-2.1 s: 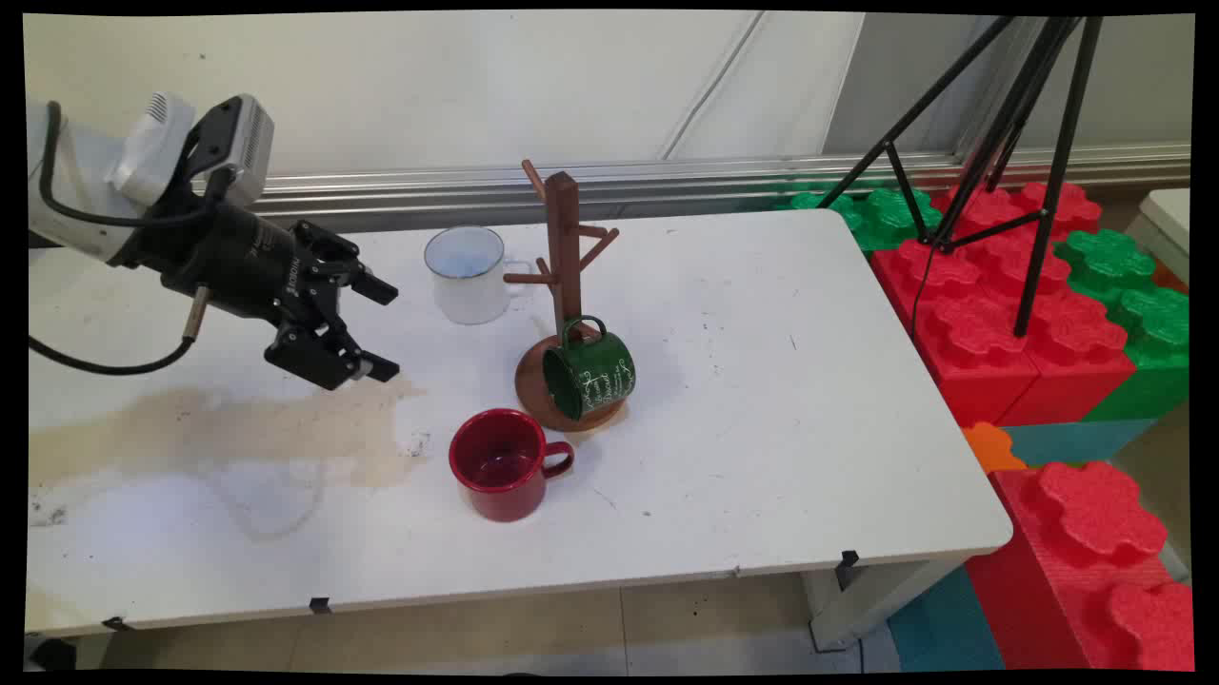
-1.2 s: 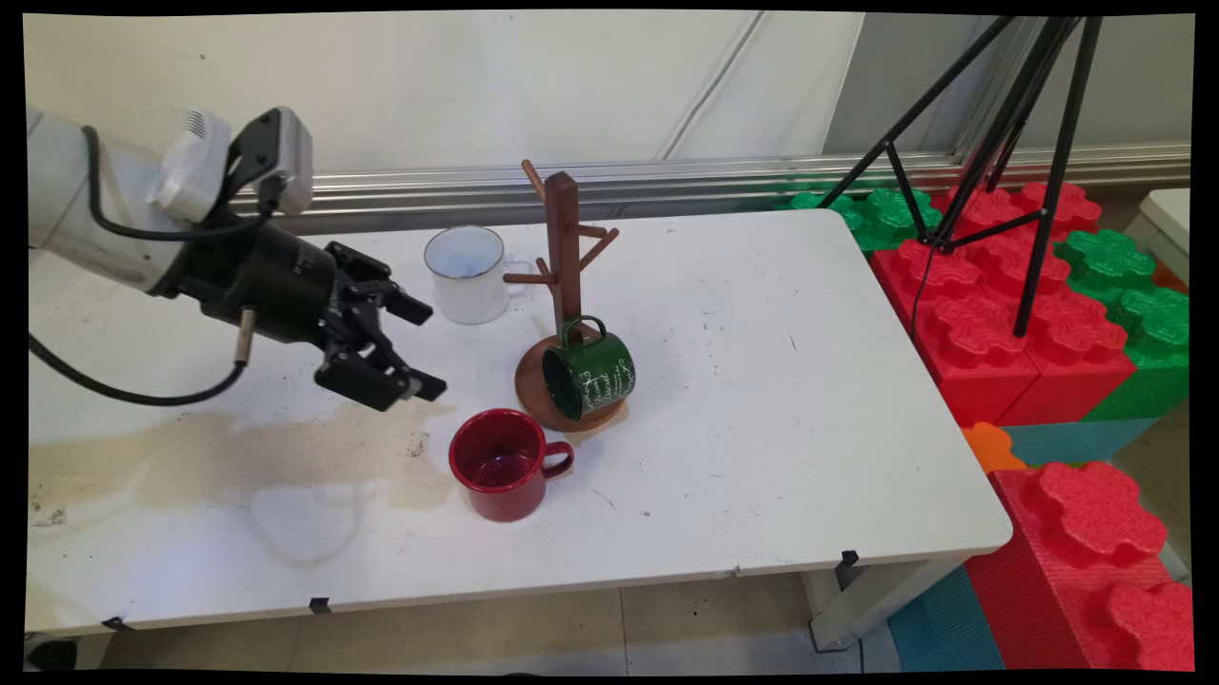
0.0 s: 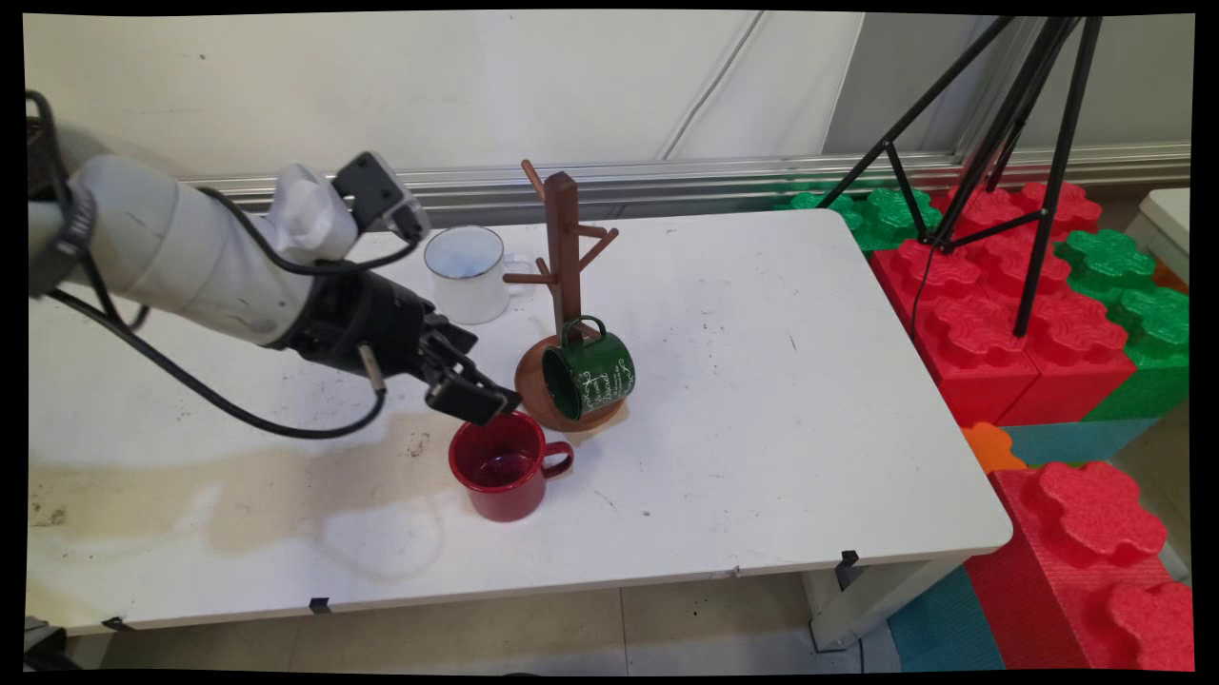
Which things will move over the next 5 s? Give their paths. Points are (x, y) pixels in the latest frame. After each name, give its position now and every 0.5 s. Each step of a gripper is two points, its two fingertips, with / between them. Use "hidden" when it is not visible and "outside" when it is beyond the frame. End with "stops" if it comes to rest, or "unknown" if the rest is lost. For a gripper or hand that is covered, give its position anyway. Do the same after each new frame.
robot gripper: (516, 401)/(478, 344) (542, 407)/(504, 353) (566, 410)/(529, 357) (584, 411)/(550, 359) (593, 408)/(561, 358) (594, 404)/(562, 356) (597, 405)/(564, 356) (606, 406)/(571, 357) (619, 409)/(581, 360) (632, 413)/(592, 363) (631, 406)/(597, 369)

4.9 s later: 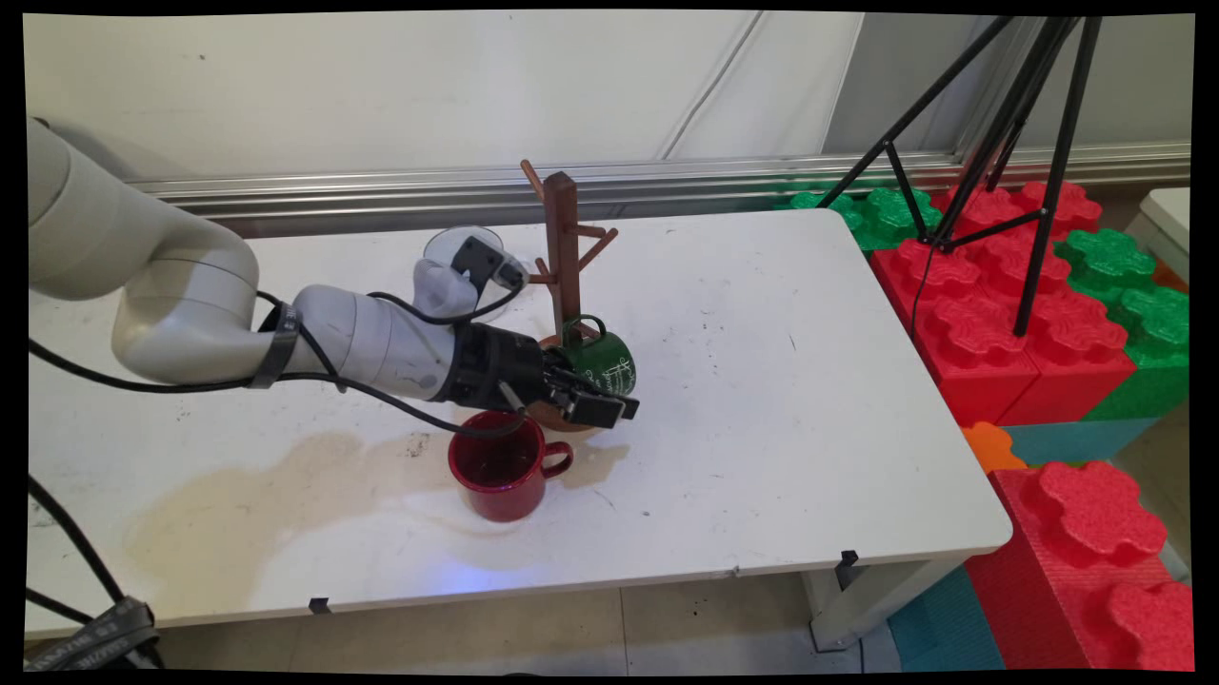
green mug: (590, 371) (594, 365) (590, 356) (595, 356) (600, 362) (597, 366) (582, 372) (568, 382) (532, 377) (477, 358) (415, 326)
robot gripper: (636, 409)/(594, 363) (618, 397)/(603, 382) (602, 388)/(594, 379) (603, 391)/(596, 381) (607, 400)/(600, 390) (601, 408)/(594, 396) (581, 413)/(576, 402) (563, 427)/(560, 415) (522, 424)/(519, 410) (462, 401)/(461, 388) (396, 365)/(397, 353)

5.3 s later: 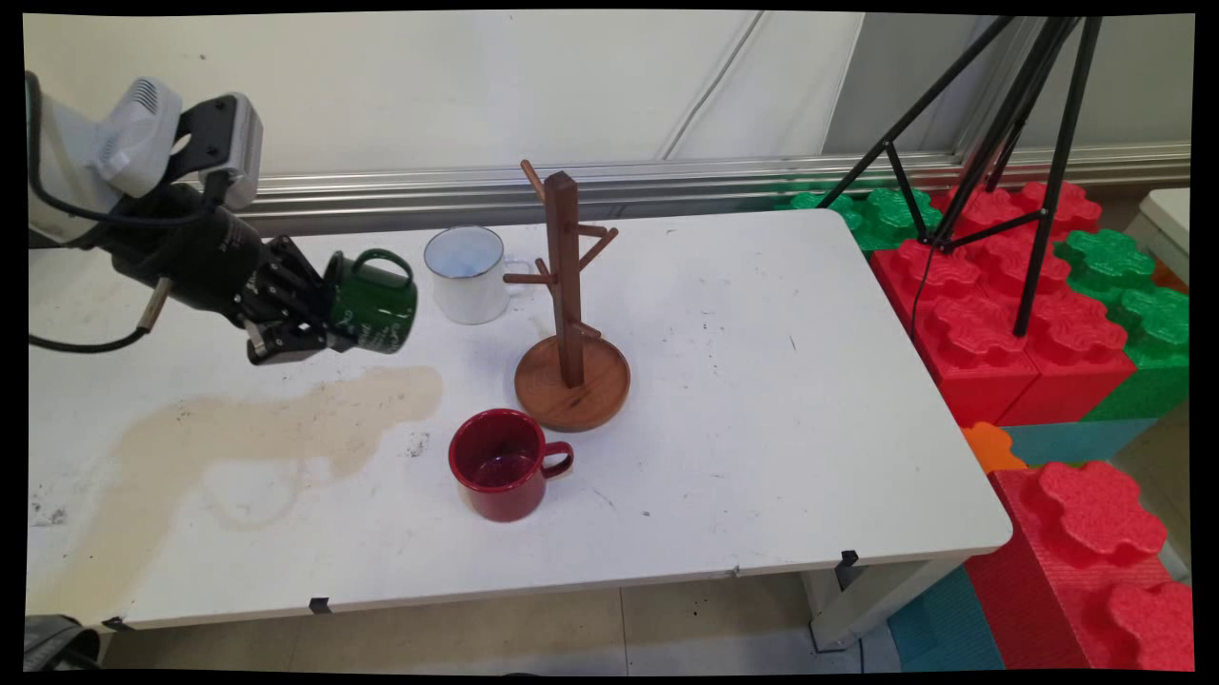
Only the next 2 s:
green mug: (373, 304) (354, 311) (334, 317) (320, 327) (326, 339)
robot gripper: (352, 341)/(354, 329) (335, 343)/(336, 332) (317, 345)/(318, 334) (304, 352)/(306, 341) (311, 362)/(312, 350)

